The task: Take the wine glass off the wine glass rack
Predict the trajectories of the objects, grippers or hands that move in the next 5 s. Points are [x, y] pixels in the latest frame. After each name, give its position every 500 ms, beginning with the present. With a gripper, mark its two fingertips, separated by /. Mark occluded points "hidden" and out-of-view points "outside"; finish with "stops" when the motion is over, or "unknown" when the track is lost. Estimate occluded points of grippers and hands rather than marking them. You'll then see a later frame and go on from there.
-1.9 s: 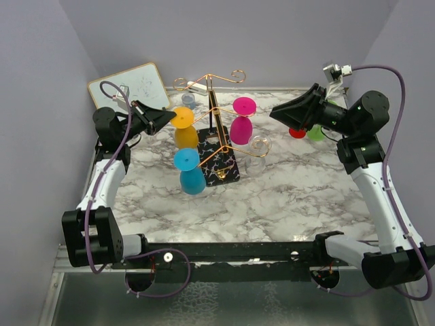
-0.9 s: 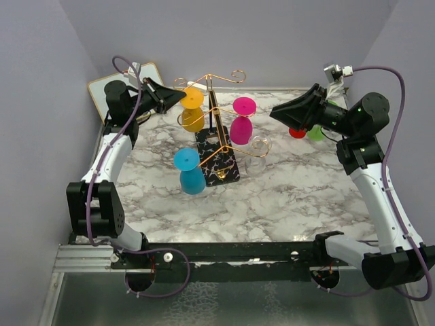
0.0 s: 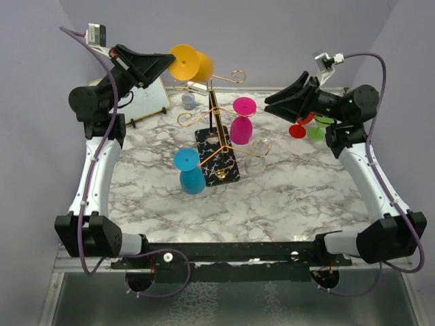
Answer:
yellow plastic wine glass: [191, 64] [207, 88] [209, 94] [216, 93] [230, 97] [280, 33] [288, 37] [306, 67] [288, 103] [286, 110] [282, 115]
robot's left gripper: [173, 54]/[173, 54] [175, 83]/[175, 83] [177, 89]/[177, 89] [177, 89]/[177, 89] [188, 92]/[176, 98] [185, 89]/[185, 94] [165, 81]/[176, 83] [172, 93]/[182, 94] [174, 95]/[183, 96] stops
robot's right gripper: [266, 106]/[265, 99] [258, 85]/[250, 79] [244, 90]/[233, 83] [236, 96]/[235, 95] [245, 111]/[244, 110] [286, 48]/[287, 46] [280, 46]/[282, 46] [293, 69]/[295, 69] [280, 101]/[282, 100] [278, 108]/[280, 108] [276, 115]/[278, 115]

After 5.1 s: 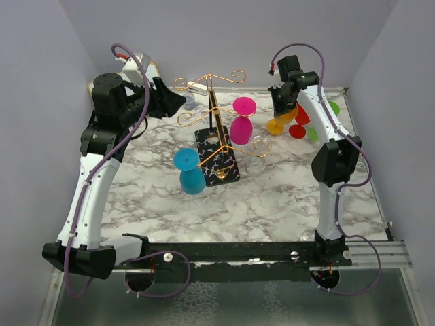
pink plastic wine glass: [242, 122] [242, 122] [242, 122] [242, 122] [242, 122] [242, 122] [242, 122] [242, 122] [244, 119] [246, 116] [249, 115]
robot's left gripper: [176, 97]/[185, 98] [177, 98]/[186, 99] [179, 96]/[190, 97] [199, 94]/[207, 93] [226, 85]/[234, 85] [227, 99]/[236, 99] [231, 101]/[239, 101] [234, 102]/[241, 101] [239, 103]/[241, 103] [244, 101]/[245, 101] [249, 102]/[249, 102]
robot's right gripper: [276, 116]/[278, 116] [276, 118]/[281, 116] [278, 108]/[287, 106] [283, 99]/[300, 98] [283, 110]/[298, 109] [284, 111]/[300, 110] [285, 111]/[300, 110] [286, 110]/[301, 109] [286, 110]/[301, 109] stops

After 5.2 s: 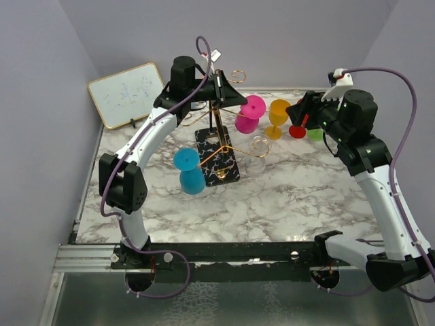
pink plastic wine glass: [250, 114] [237, 111] [233, 99] [237, 89] [238, 77] [232, 79] [227, 95] [223, 111] [222, 114] [222, 118] [223, 122]
robot's left gripper: [246, 100]/[246, 100] [233, 100]/[233, 100] [228, 84]/[228, 84] [230, 74]/[230, 74] [228, 64]/[228, 64] [214, 70]/[214, 70] [197, 107]/[197, 107] [199, 113]/[199, 113] [196, 121]/[195, 121] [193, 125]/[193, 125] [192, 126]/[192, 126]
robot's right gripper: [288, 108]/[304, 107] [288, 107]/[304, 106] [288, 107]/[303, 106] [287, 106]/[302, 105] [287, 106]/[302, 105] [267, 105]/[277, 97] [258, 124]/[256, 108] [256, 117]/[249, 102] [249, 113]/[239, 104] [251, 114]/[242, 104] [254, 120]/[244, 108]

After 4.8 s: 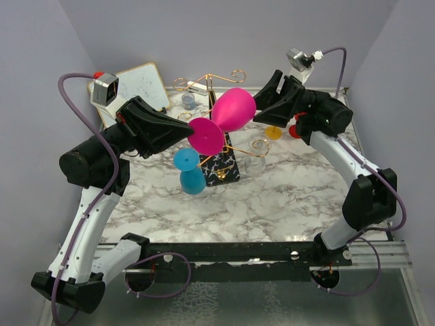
pink plastic wine glass: [223, 120] [221, 121] [219, 121] [218, 121] [218, 122] [220, 123] [225, 119] [241, 87] [274, 40] [311, 66] [309, 113]
robot's left gripper: [192, 126]/[192, 126] [192, 126]/[192, 126] [191, 127]/[191, 127] [190, 129]/[190, 129] [190, 130]/[190, 130] [191, 130]/[191, 130] [188, 123]/[187, 127] [166, 115]/[176, 122] [157, 121]/[173, 121] [152, 131]/[169, 129] [154, 138]/[171, 136]
robot's right gripper: [253, 117]/[243, 106] [262, 136]/[252, 117] [261, 136]/[252, 116] [252, 118]/[242, 107] [251, 117]/[240, 106] [247, 120]/[238, 111] [252, 120]/[250, 119] [250, 129]/[249, 127] [280, 51]/[281, 51] [304, 76]/[306, 76] [301, 115]/[303, 114]

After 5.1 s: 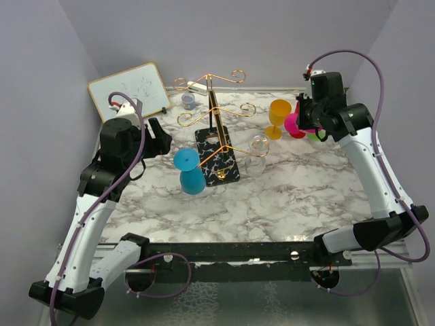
pink plastic wine glass: [307, 121] [296, 138] [287, 140] [282, 139] [279, 139] stops
blue plastic wine glass: [190, 172] [190, 172] [190, 172] [190, 172] [190, 172] [190, 172] [190, 172] [190, 172] [187, 170] stops
robot's left gripper: [153, 139]/[171, 137] [153, 141]/[171, 139] [153, 142]/[172, 140] [154, 142]/[172, 141] [155, 143]/[173, 141] [158, 146]/[175, 144] [173, 163]/[184, 157] [178, 159]/[182, 155] [181, 155]/[181, 155] stops
robot's right gripper: [299, 121]/[301, 121] [288, 138]/[289, 138] [280, 136]/[281, 136] [276, 136]/[282, 135] [280, 122]/[287, 121] [276, 104]/[285, 104] [267, 108]/[274, 106] [270, 108]/[277, 105] stops

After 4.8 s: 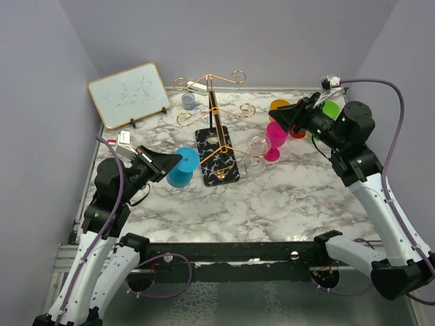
blue plastic wine glass: [182, 168] [187, 168] [193, 163] [197, 145] [204, 126] [200, 99] [201, 91] [210, 89] [213, 91] [214, 93] [218, 94]
clear wine glass: [256, 156] [255, 157] [255, 158] [255, 158] [255, 157] [246, 159] [241, 158] stops
robot's left gripper: [180, 155]/[181, 155] [183, 155]/[183, 155] [189, 152]/[189, 152] [194, 137]/[194, 137] [201, 107]/[201, 107] [193, 85]/[193, 85] [190, 85]/[190, 85] [184, 82]/[184, 82] [181, 87]/[181, 87] stops
robot's right gripper: [271, 110]/[277, 107] [272, 110]/[279, 107] [273, 110]/[279, 107] [273, 110]/[279, 107] [273, 109]/[279, 106] [270, 106]/[277, 103] [255, 114]/[258, 104] [250, 116]/[249, 102] [249, 107]/[244, 91] [249, 101]/[239, 91] [242, 99]/[241, 98]

